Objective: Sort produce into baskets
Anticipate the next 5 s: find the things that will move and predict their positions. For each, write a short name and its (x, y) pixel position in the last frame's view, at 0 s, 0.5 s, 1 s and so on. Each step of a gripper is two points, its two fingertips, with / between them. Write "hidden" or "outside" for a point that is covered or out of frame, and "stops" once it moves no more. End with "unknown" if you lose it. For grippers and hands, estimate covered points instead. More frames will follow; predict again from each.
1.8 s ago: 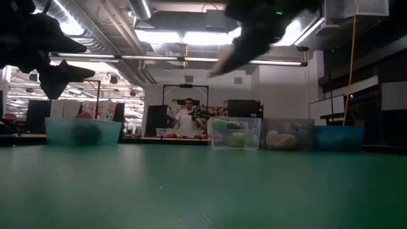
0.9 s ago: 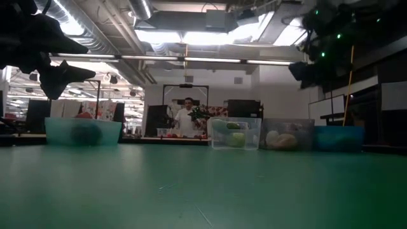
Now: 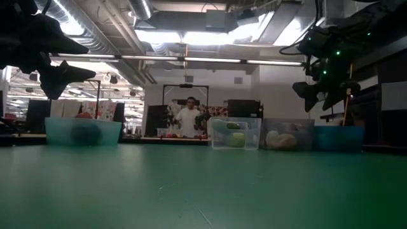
robot's left gripper: (94, 74)/(87, 52) (98, 55)/(89, 31) (99, 24)/outside outside (75, 10)/outside (75, 11)/outside (78, 33)/(51, 8) (79, 37)/(50, 21) (15, 7)/outside (57, 23)/outside (63, 18)/outside
robot's right gripper: (307, 111)/(324, 110) (290, 82)/(303, 89) (314, 22)/(311, 43) (361, 3)/(342, 30) (343, 14)/(324, 40) (335, 44)/(315, 66) (335, 55)/(317, 75) (342, 60)/(320, 77) (341, 70)/(319, 85) (341, 77)/(319, 91) (341, 78)/(319, 90)

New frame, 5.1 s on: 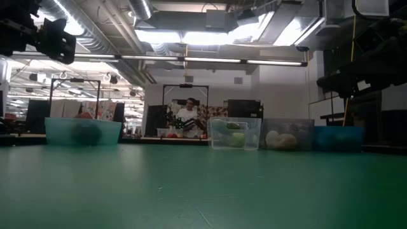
robot's left gripper: (63, 20)/outside (61, 30)/outside stops

